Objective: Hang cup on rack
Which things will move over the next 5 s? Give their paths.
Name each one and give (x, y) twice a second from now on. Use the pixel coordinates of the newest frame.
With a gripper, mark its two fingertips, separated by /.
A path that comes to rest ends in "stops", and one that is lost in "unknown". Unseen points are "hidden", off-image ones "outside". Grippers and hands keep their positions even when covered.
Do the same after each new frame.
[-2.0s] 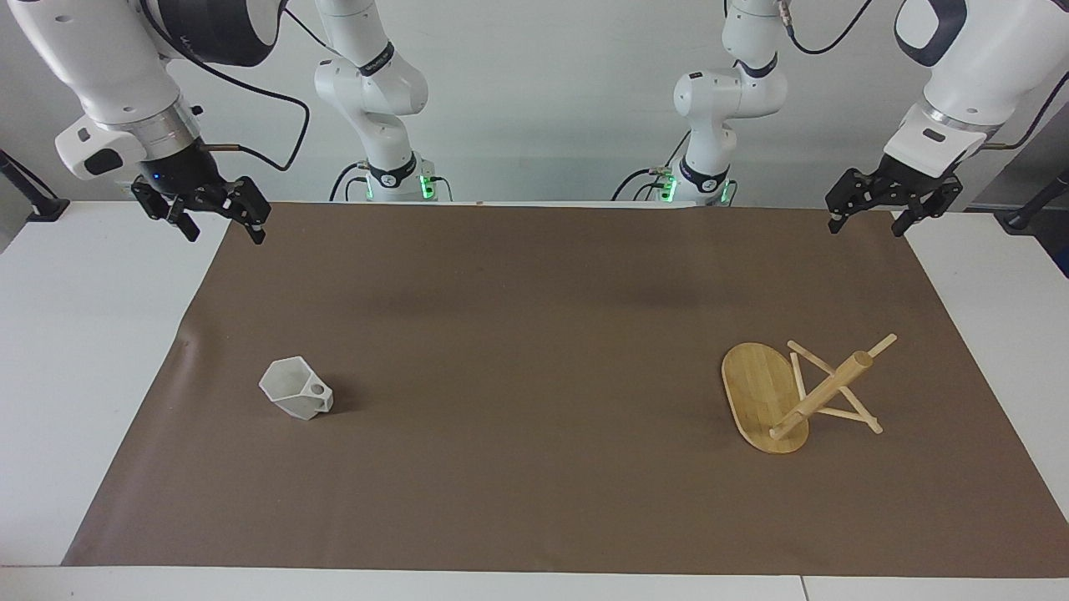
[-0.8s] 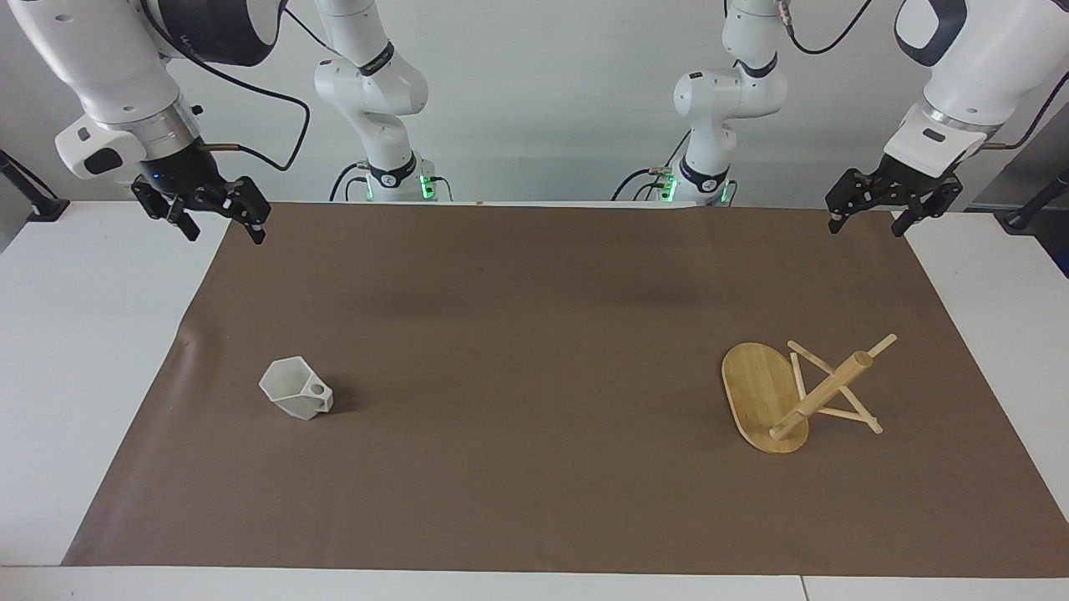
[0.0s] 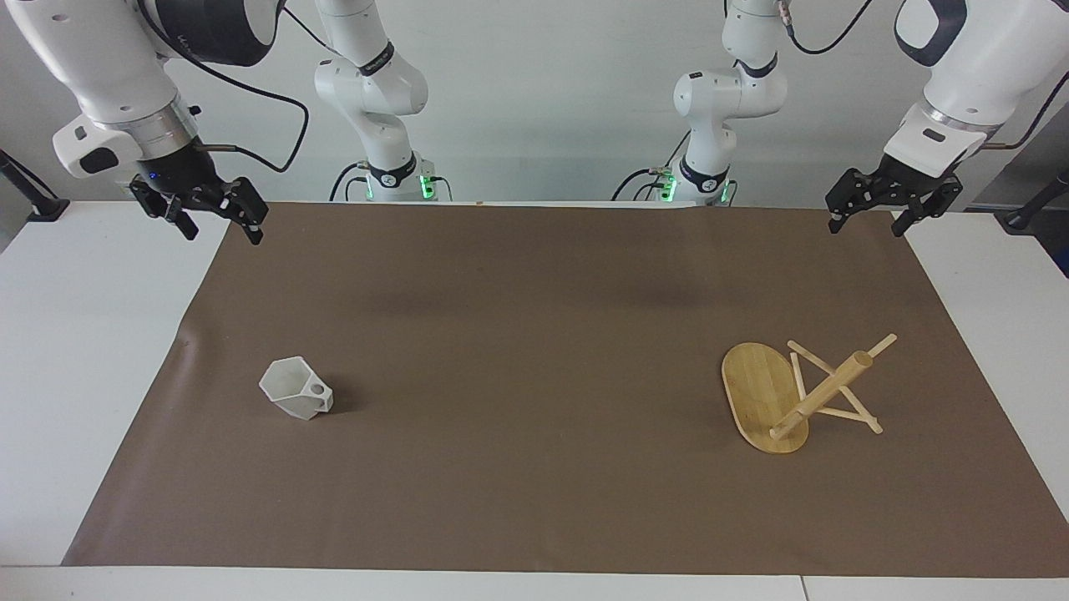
robot's right gripper: (195, 235)/(255, 240) (195, 235)/(255, 239) (195, 235)/(256, 239) (196, 235)/(256, 239) (201, 265)/(260, 269) (208, 320)/(263, 324) (215, 358)/(267, 362) (231, 373)/(280, 377) (237, 377)/(286, 381) (239, 378)/(287, 381) (255, 380)/(283, 382)

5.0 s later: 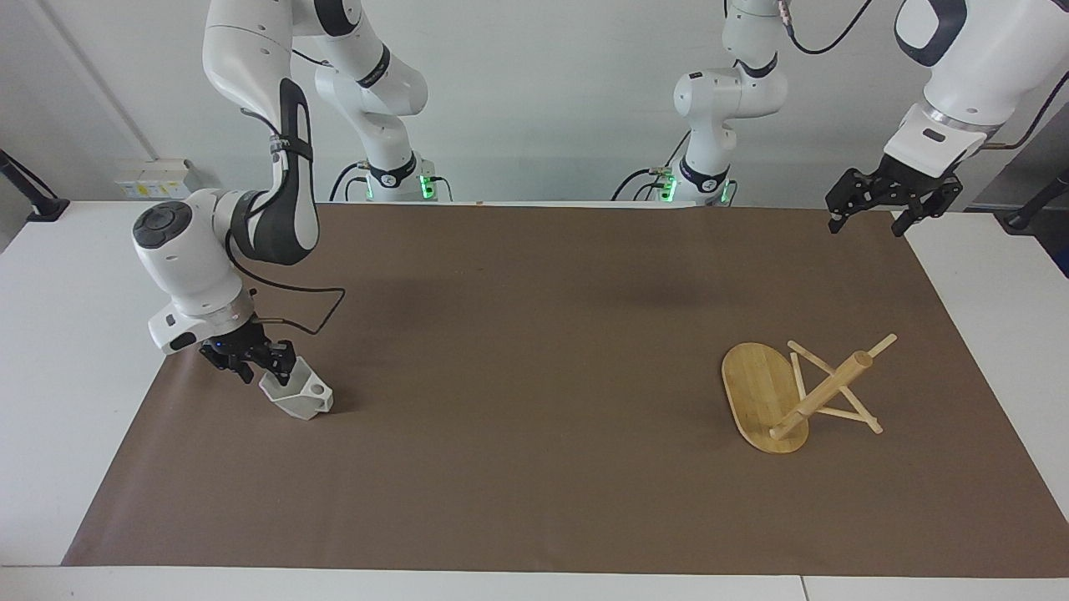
white hexagonal cup: (296, 387) (296, 387) (297, 384) (304, 372) (336, 332) (385, 284) (469, 254) (573, 228) (623, 221) (661, 218) (682, 194)
robot's left gripper: (838, 228)/(897, 230) (838, 228)/(897, 230) (838, 228)/(897, 230) (830, 227)/(888, 229) (818, 229)/(867, 219) (791, 228)/(811, 199) (774, 230)/(771, 191) (745, 240)/(729, 199) (737, 245)/(717, 203) stops
robot's right gripper: (257, 380)/(282, 382) (266, 381)/(278, 382) (271, 382)/(273, 382) (276, 374)/(278, 374) (306, 335)/(308, 335) (362, 279)/(365, 279) (460, 254)/(462, 253) (552, 227)/(554, 226) (613, 234)/(615, 233) (631, 226)/(633, 224) (661, 189)/(663, 187)

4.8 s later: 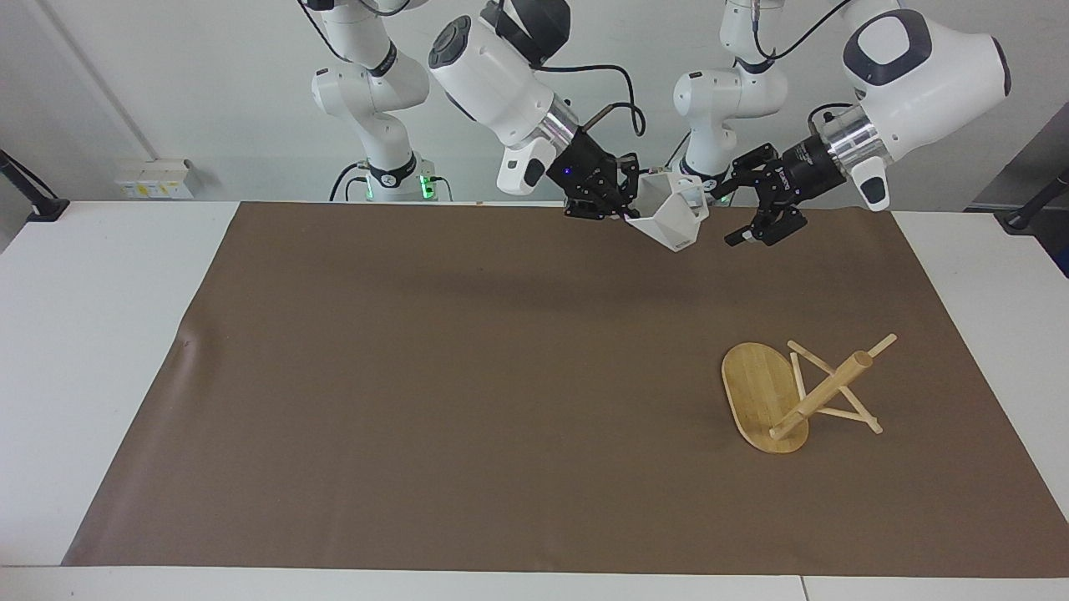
white hexagonal cup: (668, 210) (697, 177) (700, 172) (703, 169) (703, 169) (703, 169) (702, 168) (703, 168) (712, 187) (732, 240) (732, 280)
robot's left gripper: (729, 240)/(715, 197) (745, 231)/(730, 188) (741, 218)/(728, 174) (735, 213)/(721, 169) (725, 208)/(713, 164) (719, 202)/(711, 170) (717, 199)/(710, 168) (720, 202)/(714, 170) (735, 214)/(726, 182) (765, 256)/(741, 226) (765, 290)/(736, 263)
robot's right gripper: (648, 203)/(650, 202) (667, 183)/(669, 182) (667, 184)/(669, 182) (669, 183)/(671, 181) (669, 183)/(671, 182) (668, 183)/(670, 181) (664, 186)/(674, 178) (645, 197)/(682, 168) (630, 205)/(678, 167) (590, 233)/(639, 199) (512, 279)/(564, 251)

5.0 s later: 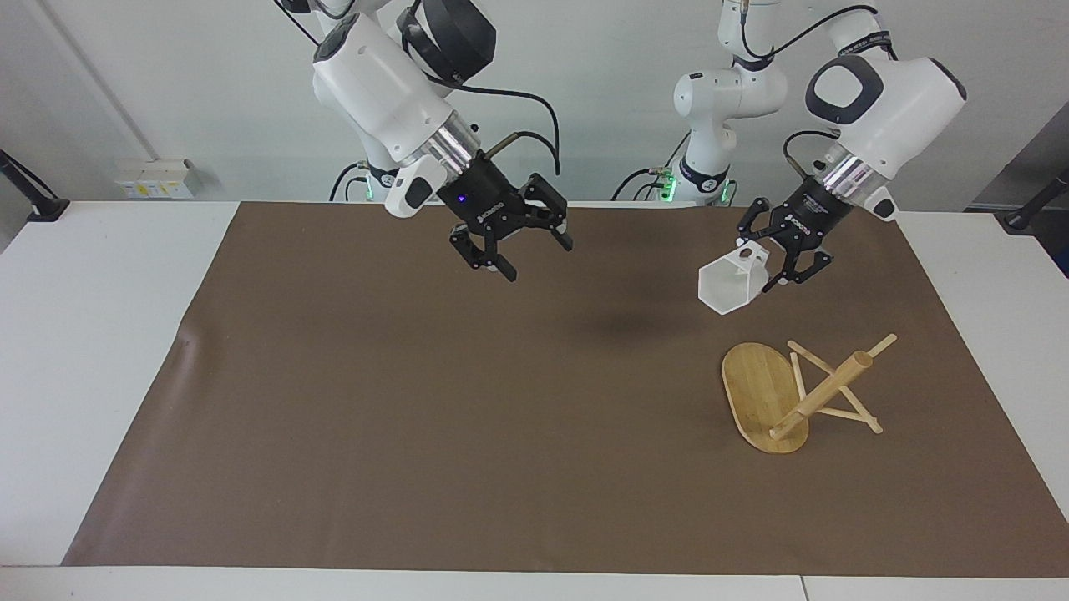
white hexagonal cup: (732, 279) (730, 295) (745, 331) (752, 352) (757, 356) (765, 364) (781, 374) (794, 377) (802, 379) (800, 383) (797, 387)
robot's left gripper: (766, 289)/(737, 262) (766, 316)/(734, 292) (776, 330)/(740, 307) (784, 350)/(746, 329) (791, 356)/(752, 336) (797, 362)/(757, 343) (807, 367)/(767, 350) (812, 367)/(772, 351) (812, 367)/(774, 354) (811, 367)/(772, 354) (820, 365)/(769, 349)
robot's right gripper: (517, 276)/(568, 248) (446, 304)/(503, 285) (372, 313)/(431, 300) (325, 298)/(384, 292) (283, 272)/(343, 269) (267, 240)/(327, 240) (229, 235)/(288, 240) (207, 234)/(265, 241) (209, 236)/(269, 242) (256, 231)/(317, 230) (234, 232)/(294, 234)

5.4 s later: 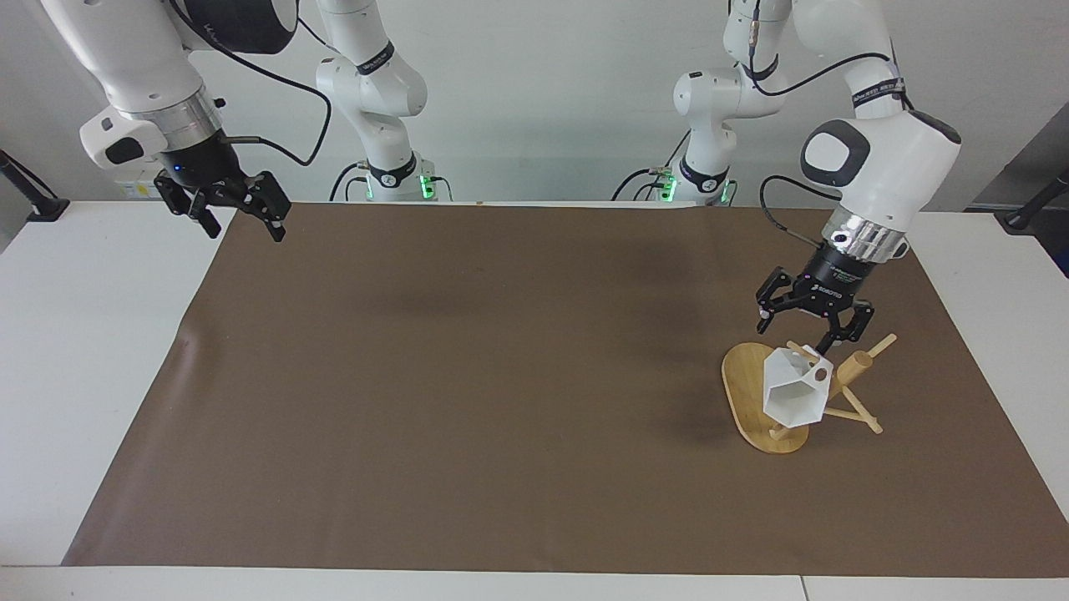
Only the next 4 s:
robot's left gripper: (818, 355)/(764, 334) (823, 318)/(771, 287) (832, 291)/(807, 256) (835, 281)/(853, 256) (819, 254)/(868, 246) (821, 213)/(876, 210) stops

